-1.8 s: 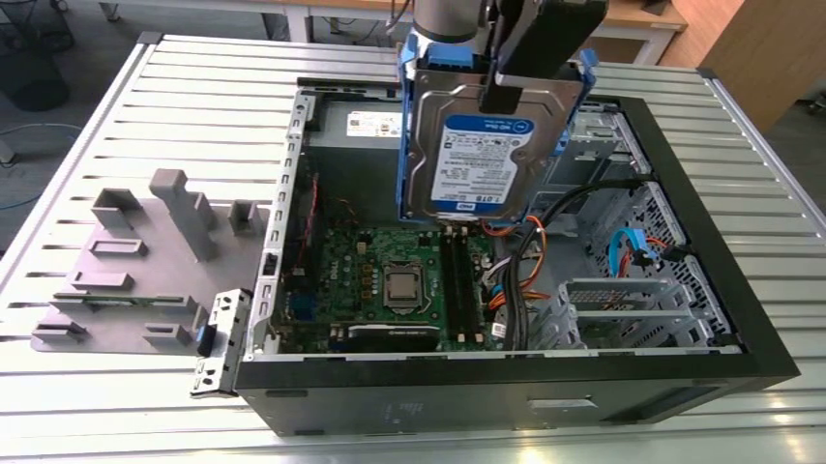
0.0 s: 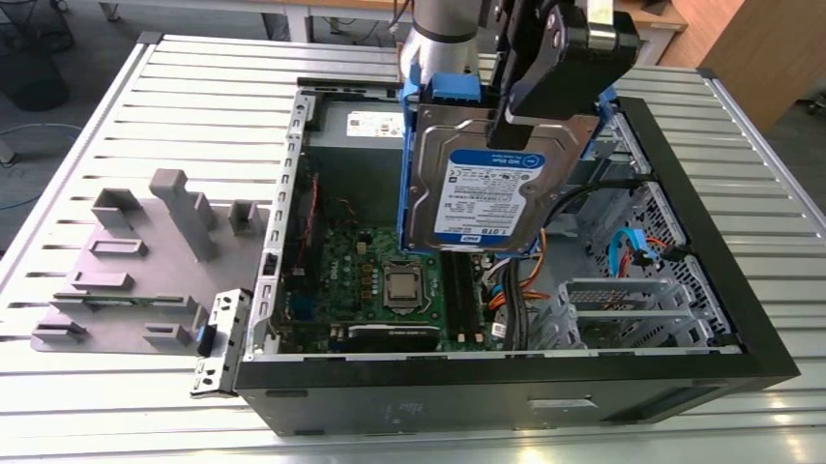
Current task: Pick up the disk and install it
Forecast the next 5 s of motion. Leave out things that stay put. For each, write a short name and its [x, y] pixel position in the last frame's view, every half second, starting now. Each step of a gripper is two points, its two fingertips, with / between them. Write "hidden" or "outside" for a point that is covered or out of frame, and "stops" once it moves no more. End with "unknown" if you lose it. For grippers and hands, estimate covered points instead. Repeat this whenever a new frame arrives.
hard disk in blue caddy: [489, 173] [490, 173] [493, 173] [498, 173] [502, 173] [505, 174] [513, 174] [529, 174] [533, 174] stops
black robot gripper: [507, 147]/[505, 130] [508, 147]/[506, 130] [511, 147]/[509, 131] [516, 148]/[514, 131] [520, 148]/[518, 131] [524, 148]/[522, 131] [534, 149]/[531, 132] [551, 150]/[547, 133] [556, 150]/[552, 133] stops

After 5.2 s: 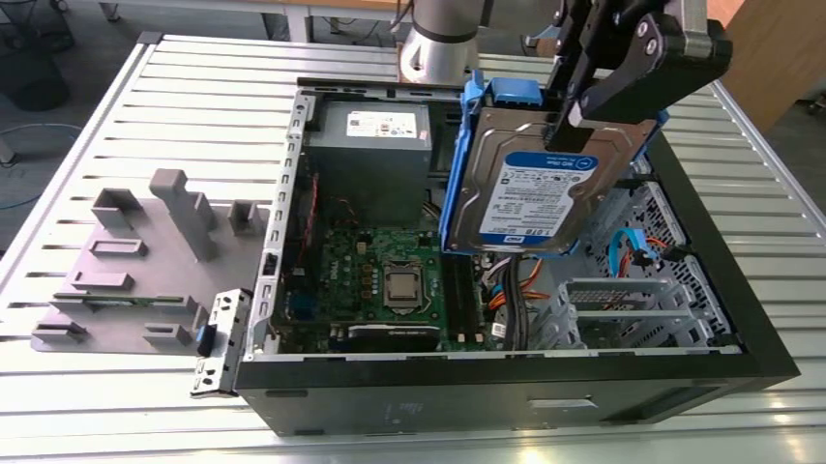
hard disk in blue caddy: [541, 174] [544, 174] [547, 174] [551, 175] [555, 175] [559, 175] [562, 175] [565, 175] [569, 175] [577, 175] [586, 177]
black robot gripper: [564, 151]/[560, 134] [568, 151]/[564, 134] [572, 151]/[568, 134] [577, 151]/[573, 134] [581, 151]/[578, 134] [586, 151]/[582, 134] [589, 151]/[585, 134] [593, 152]/[588, 135] [597, 152]/[592, 135] [606, 152]/[601, 135] [617, 153]/[612, 137]

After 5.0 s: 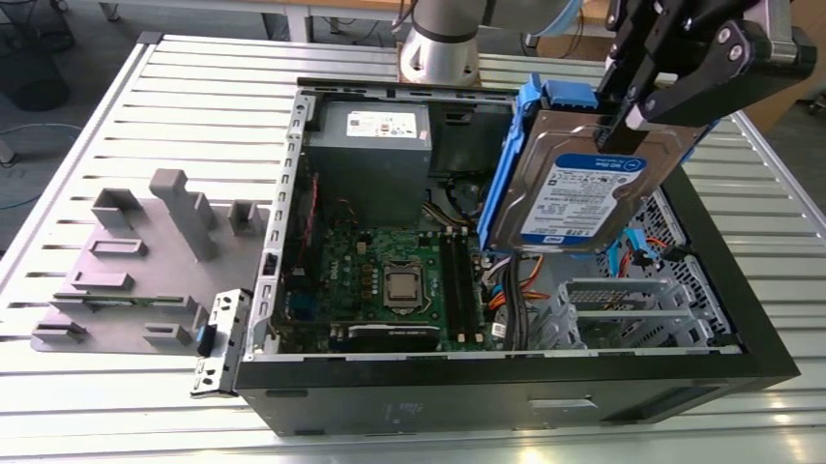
hard disk in blue caddy: [586, 177] [587, 178] [587, 182] [590, 191] [593, 201] [595, 213] [598, 223] [606, 227] [616, 230] [627, 233] [638, 235]
black robot gripper: [617, 153]/[612, 137] [618, 156]/[613, 139] [619, 160]/[614, 143] [621, 170]/[616, 153] [624, 182]/[618, 165] [626, 195]/[621, 177] [629, 206]/[623, 188] [639, 210]/[634, 192] [650, 213]/[645, 195] [663, 217]/[657, 198] [677, 219]/[670, 201]

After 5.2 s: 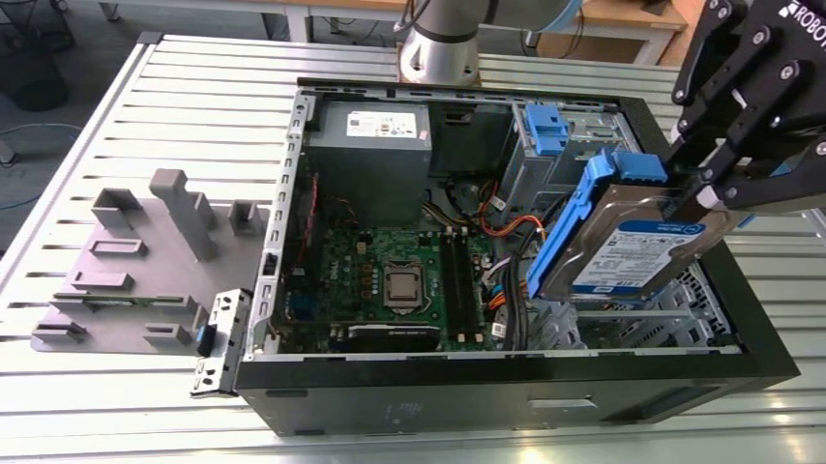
hard disk in blue caddy: [643, 236] [657, 237] [671, 237] [687, 238] stops
black robot gripper: [683, 220]/[675, 202] [698, 222]/[691, 204] [715, 224]/[707, 206] [733, 226]/[725, 208] [740, 227]/[732, 209] stops

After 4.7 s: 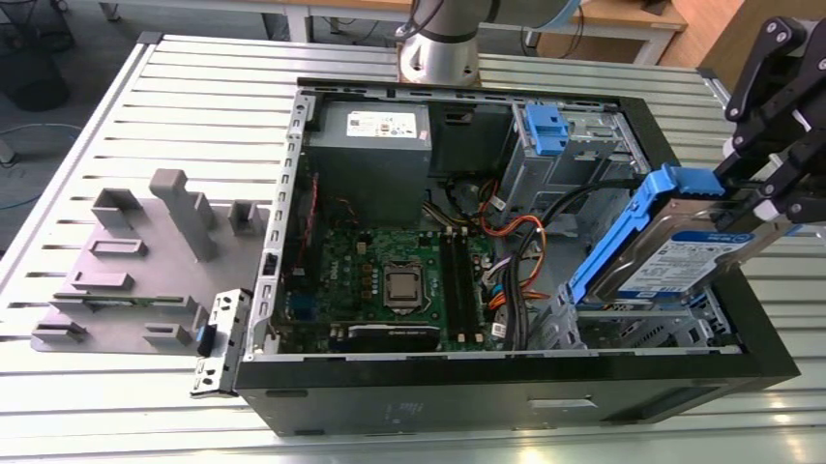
hard disk in blue caddy: [689, 244] [689, 244] [687, 246] [684, 249] [680, 252] [677, 256] [673, 259] [670, 263] [664, 268] [658, 273] [653, 277]
black robot gripper: [736, 232]/[728, 214] [736, 232]/[728, 214] [733, 234]/[725, 216] [728, 238]/[720, 220] [723, 242]/[715, 225] [718, 246]/[710, 229] [713, 250]/[706, 233] [709, 254]/[701, 237] [701, 260]/[694, 244] [693, 267]/[687, 250] [686, 273]/[680, 256]

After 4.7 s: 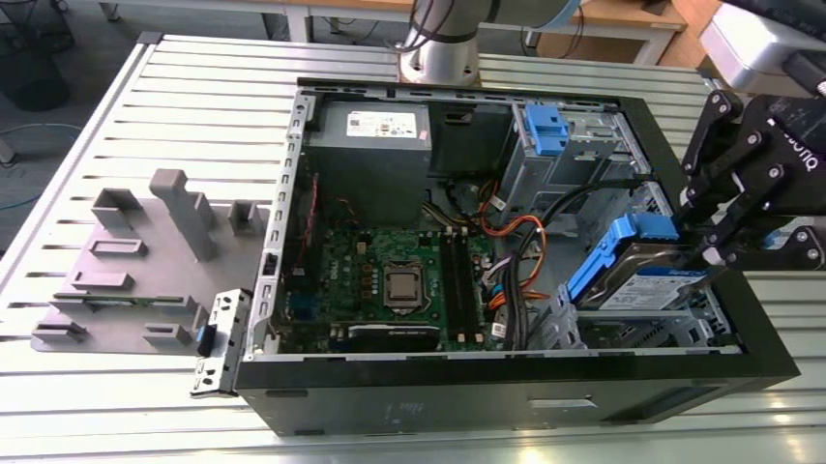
hard disk in blue caddy: [656, 275] [651, 279] [646, 284] [641, 289] [636, 293] [632, 296] [629, 299] [627, 301] [624, 304] [621, 308] [617, 311]
black robot gripper: [690, 269]/[684, 253] [684, 275]/[677, 258] [677, 281]/[671, 264] [670, 286]/[664, 270] [663, 292]/[657, 276] [659, 295]/[652, 280] [655, 298]/[648, 284] [652, 301]/[645, 285] [651, 303]/[643, 281] [650, 305]/[641, 277] [650, 307]/[638, 272]

